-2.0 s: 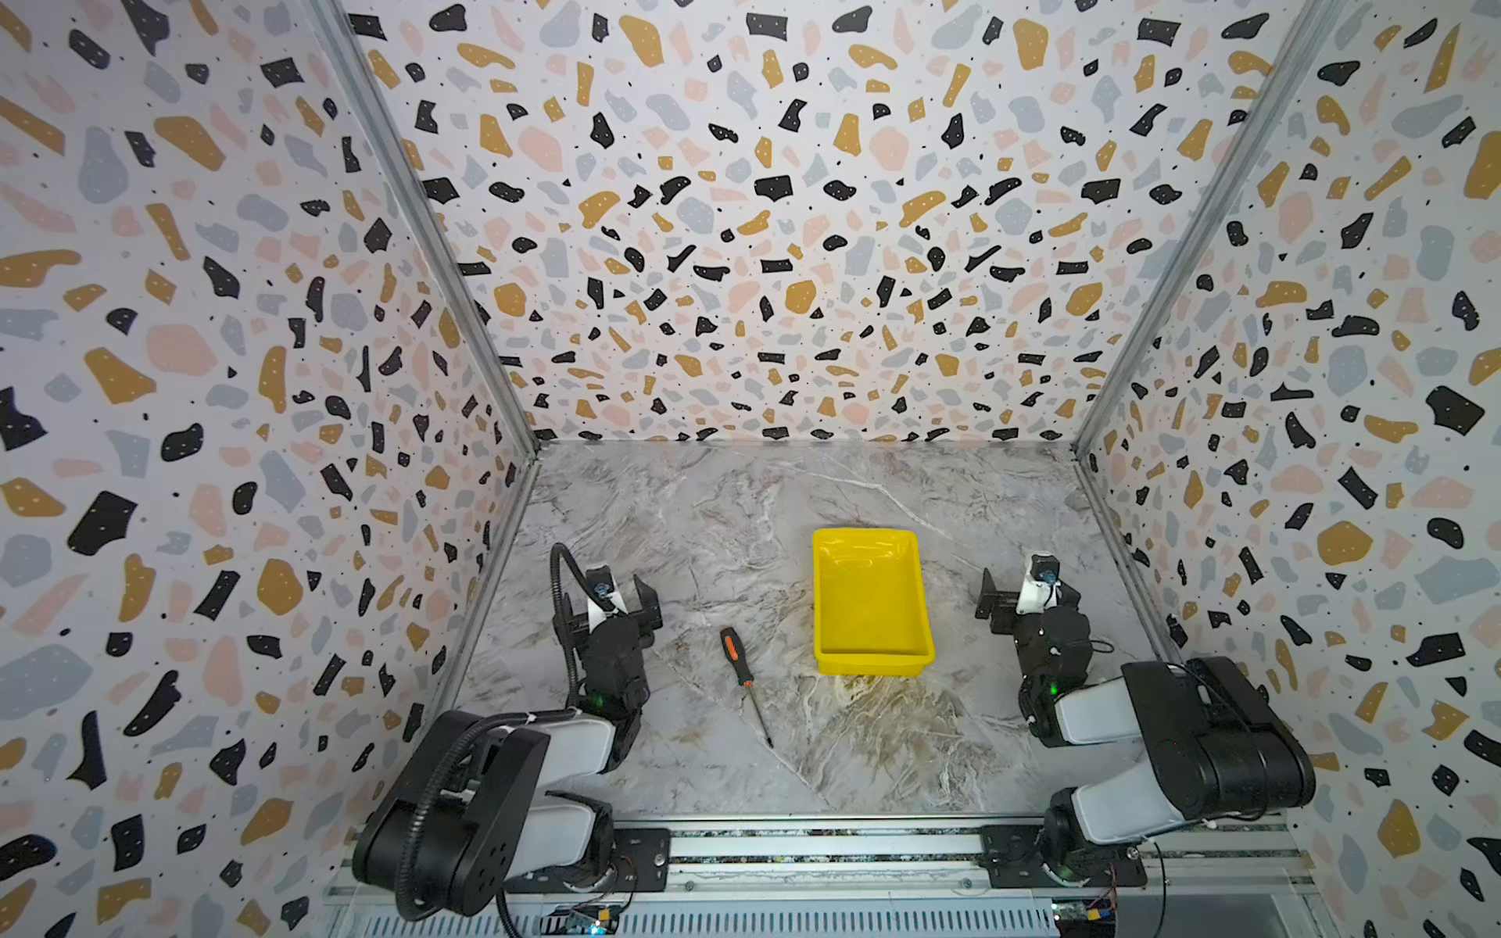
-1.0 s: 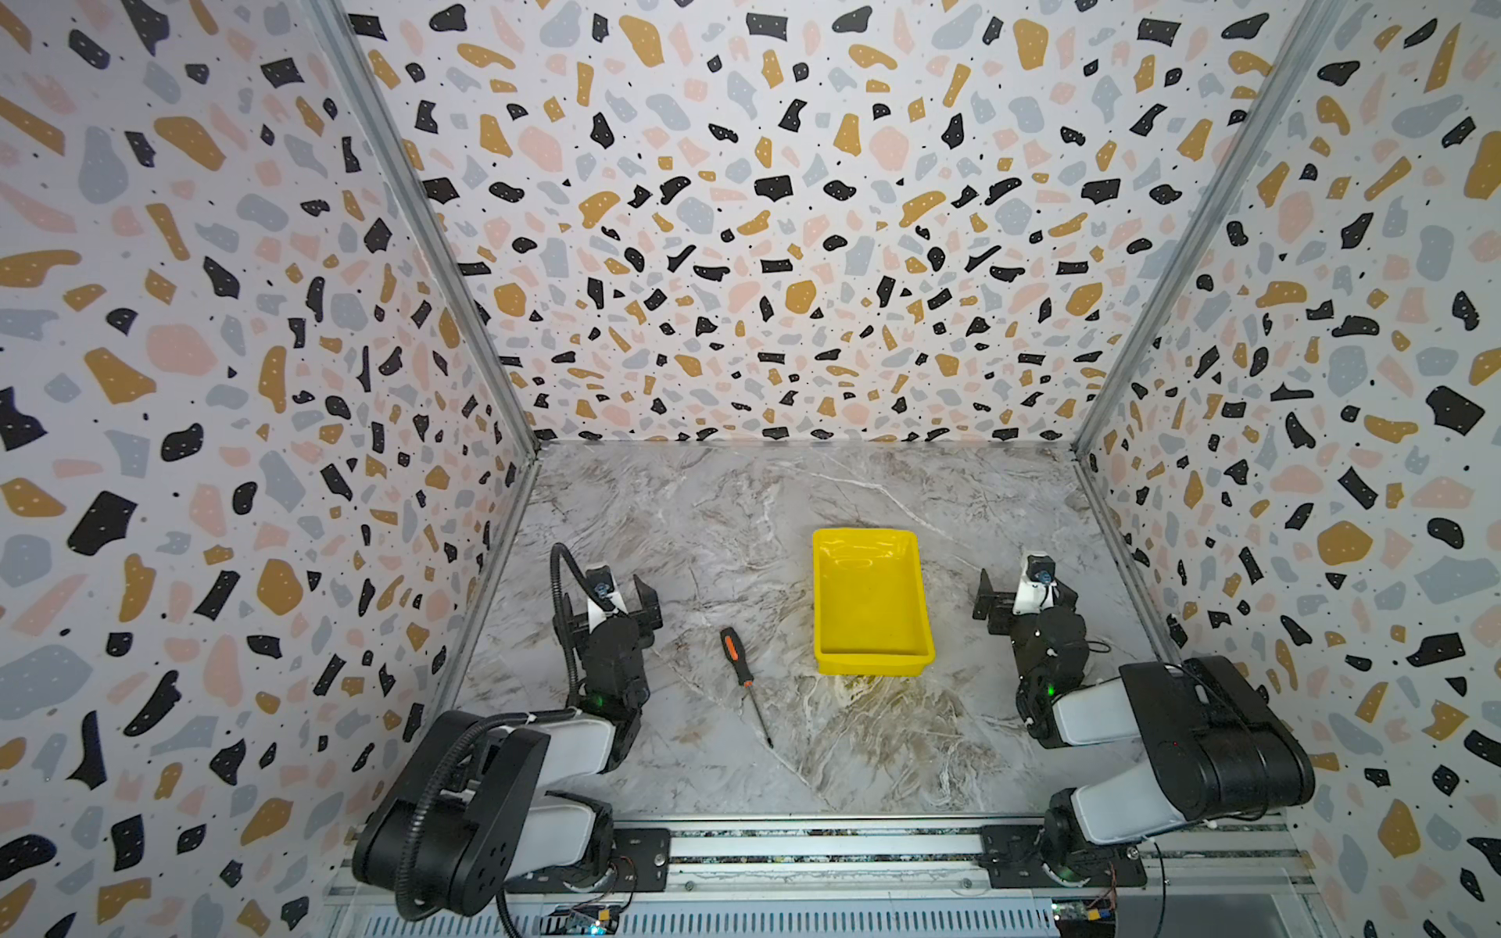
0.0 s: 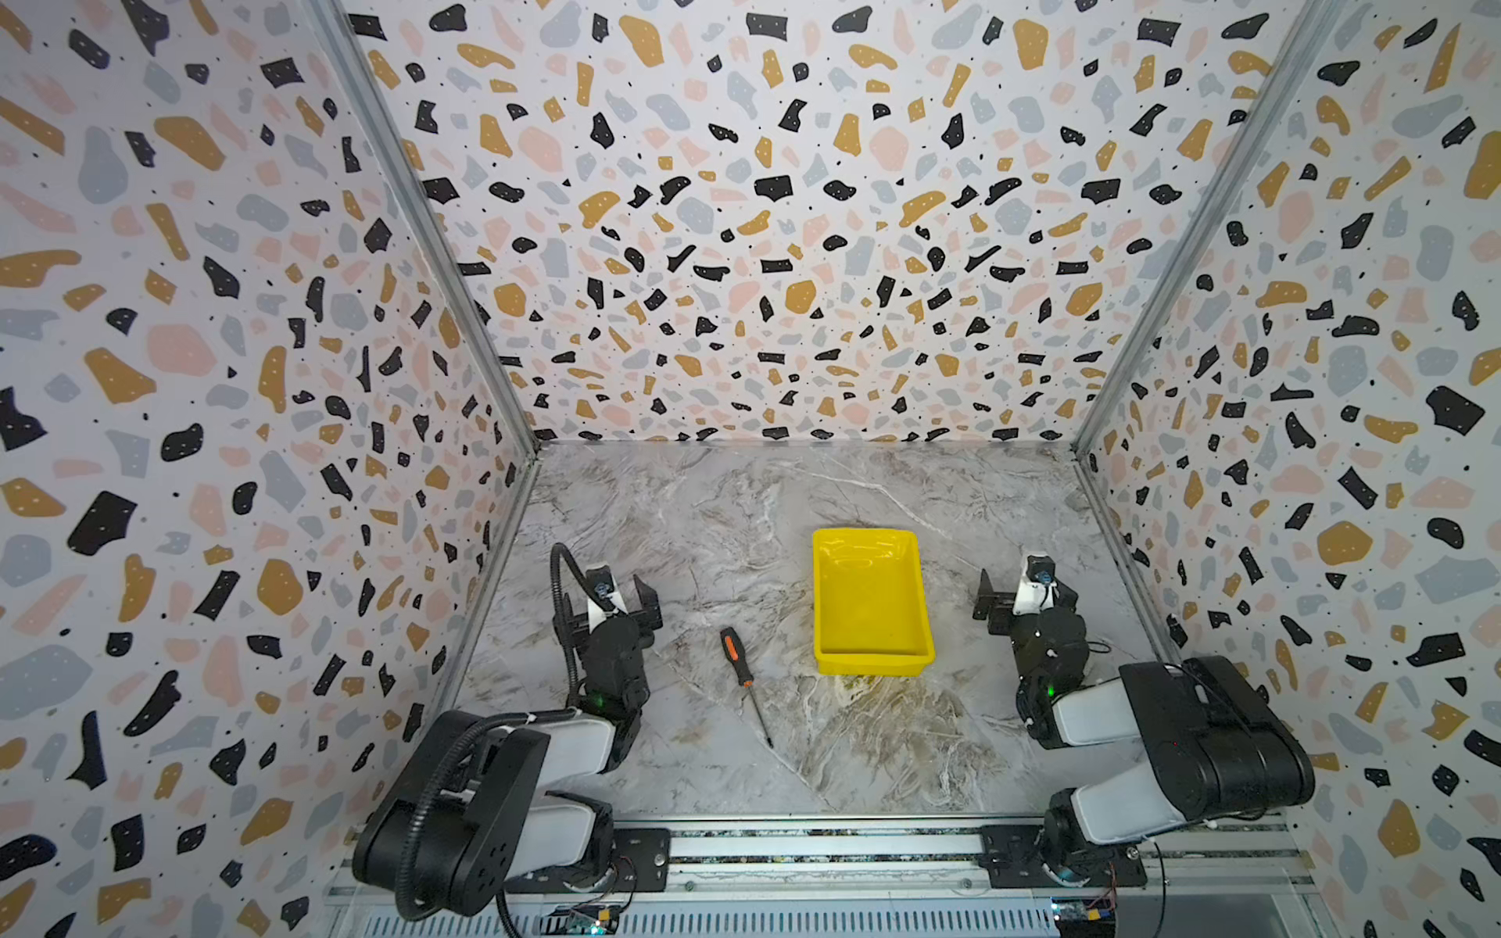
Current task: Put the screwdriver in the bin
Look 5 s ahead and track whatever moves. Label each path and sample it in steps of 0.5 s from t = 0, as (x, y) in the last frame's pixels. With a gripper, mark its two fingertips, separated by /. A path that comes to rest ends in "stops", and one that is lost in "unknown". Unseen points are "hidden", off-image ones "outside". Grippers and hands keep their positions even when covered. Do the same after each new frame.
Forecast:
left gripper: (565, 591)/(636, 575) (568, 586)/(638, 570) (561, 586)/(631, 563) (565, 597)/(629, 571) (570, 605)/(637, 580) (566, 618)/(629, 594) (577, 642)/(636, 617) (622, 654)/(677, 631) (700, 652)/(762, 635) (719, 658)/(786, 643) (724, 661)/(790, 649)
right gripper: (983, 567)/(1053, 577) (985, 575)/(1058, 582) (955, 578)/(1026, 573) (920, 588)/(992, 568) (948, 623)/(1024, 613) (958, 643)/(1030, 641) (947, 648)/(1017, 651) stops

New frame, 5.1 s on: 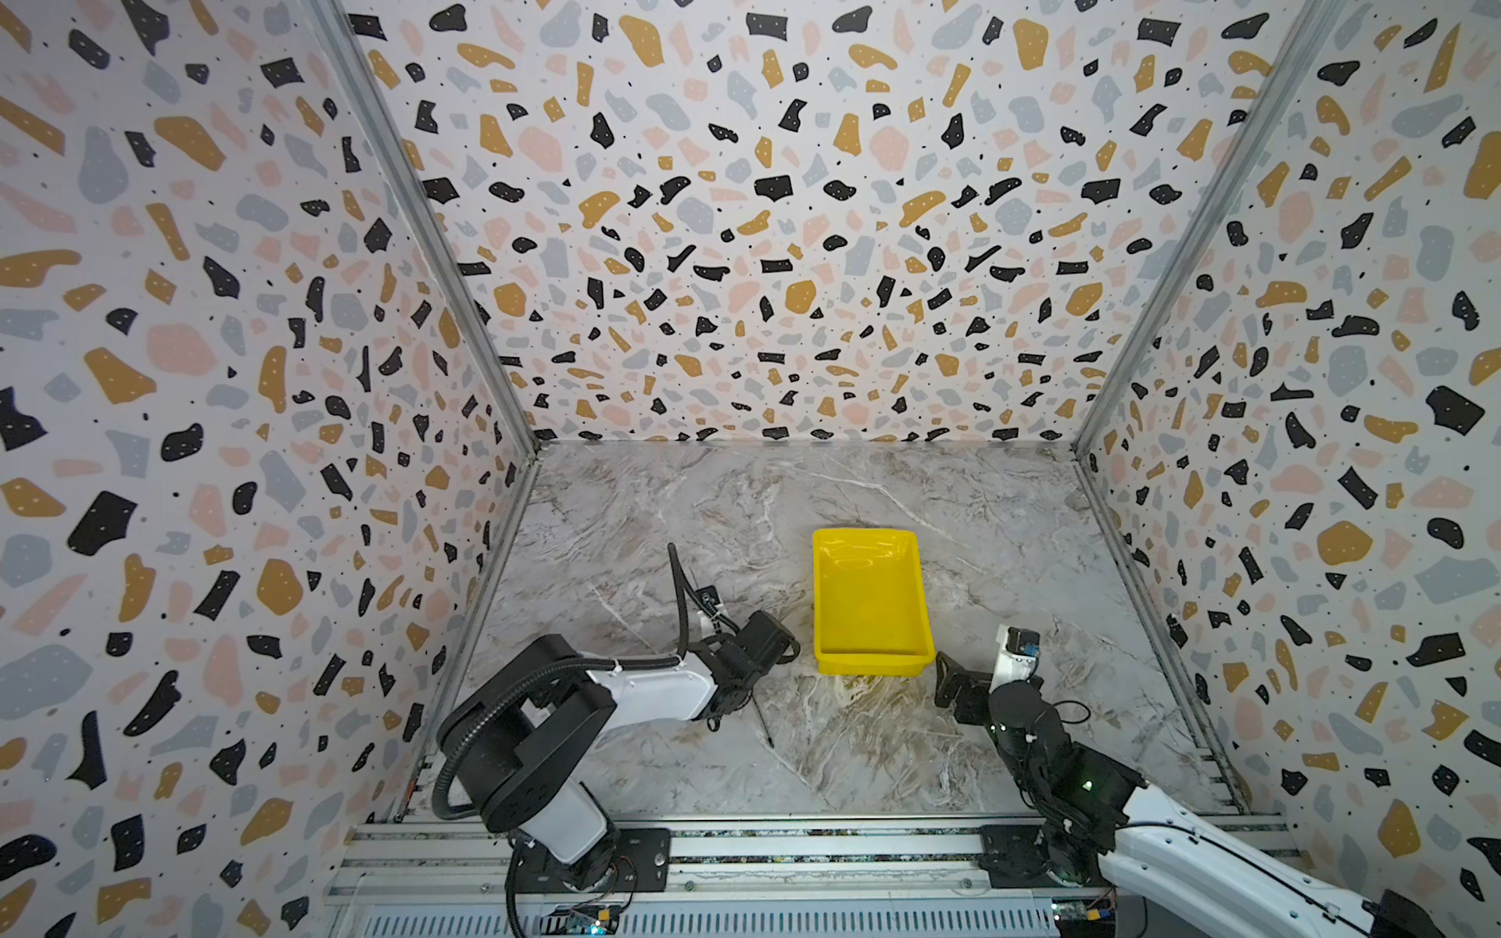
black and orange screwdriver: (746, 682) (746, 686) (746, 674) (757, 659) (803, 620) (846, 590) (850, 594) (845, 598) (855, 591) (879, 591) (877, 591)
left gripper: (725, 661)/(790, 650) (727, 660)/(755, 653) (727, 647)/(753, 640) (736, 628)/(759, 621) (783, 592)/(805, 585) (827, 565)/(848, 558) (830, 572)/(851, 564) (824, 579)/(845, 569) (832, 575)/(855, 565) (828, 579)/(875, 565) (772, 582)/(829, 568)

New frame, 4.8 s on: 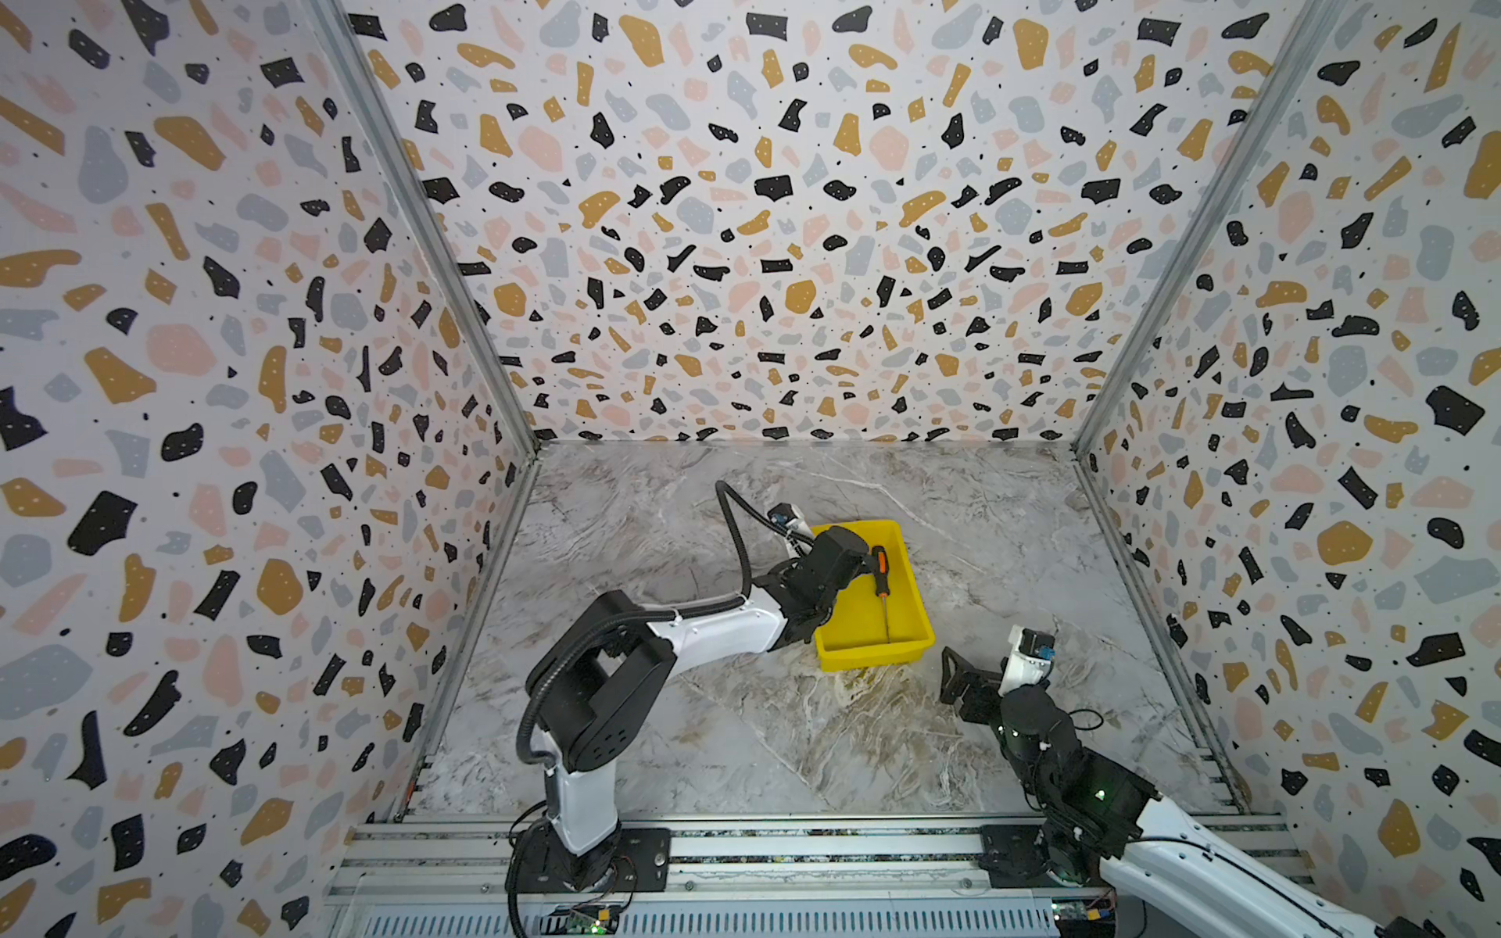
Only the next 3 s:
left gripper: (818, 567)/(868, 553) (702, 604)/(770, 590) (630, 649)/(703, 630) (625, 666)/(696, 647) (607, 616)/(679, 606) (566, 615)/(636, 595) (558, 612)/(631, 596)
right gripper: (945, 647)/(1013, 652) (945, 647)/(1013, 652) (943, 653)/(1010, 657) (1012, 598)/(1070, 620) (1001, 573)/(1066, 588) (990, 574)/(1059, 585) (985, 575)/(1055, 584)

